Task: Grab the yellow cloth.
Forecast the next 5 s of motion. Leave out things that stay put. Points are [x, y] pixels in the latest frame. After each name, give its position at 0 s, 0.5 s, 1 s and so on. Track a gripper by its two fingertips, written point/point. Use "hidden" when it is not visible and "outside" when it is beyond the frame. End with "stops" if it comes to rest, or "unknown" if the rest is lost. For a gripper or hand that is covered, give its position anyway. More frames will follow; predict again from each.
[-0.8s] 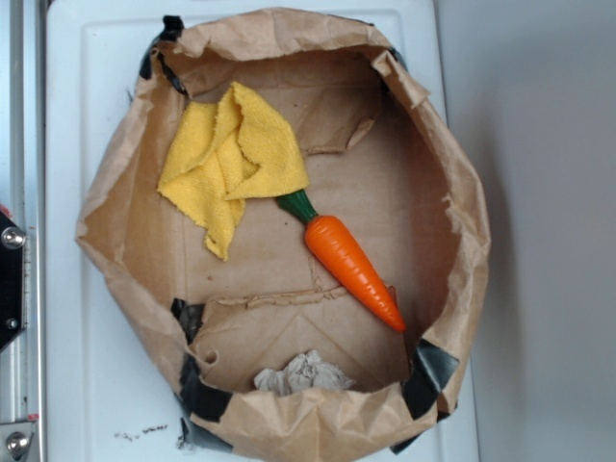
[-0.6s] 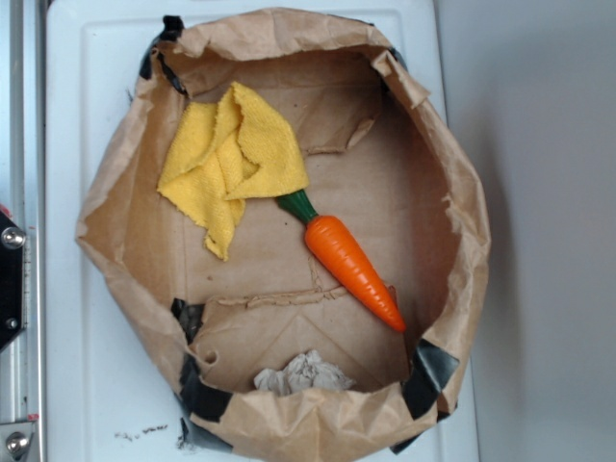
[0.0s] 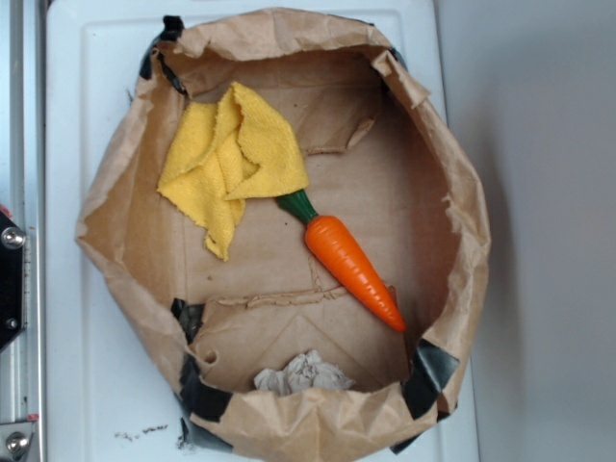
robot gripper: outside [47, 367]/[107, 179] [98, 229]/[217, 89] [131, 227]/[243, 89] [226, 228]/[320, 97] [174, 229]/[261, 99] [95, 221]/[175, 97] [150, 209]/[224, 103] [197, 223]/[275, 119] [225, 229]/[302, 130] [241, 218]/[306, 135]

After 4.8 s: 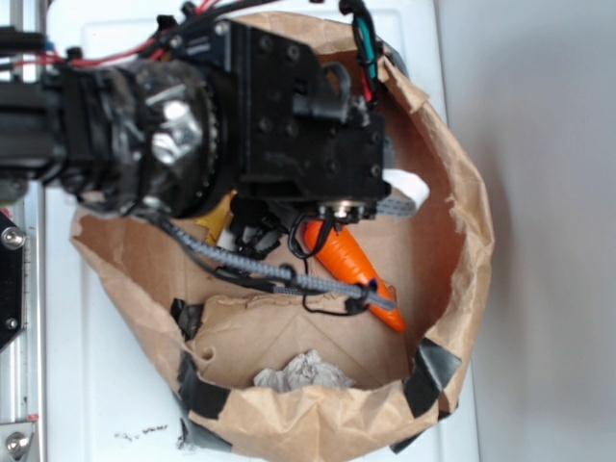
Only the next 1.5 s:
robot gripper: [237, 226]/[310, 133] [247, 205]/[300, 138] [258, 184]/[289, 143] [267, 167]/[281, 147]

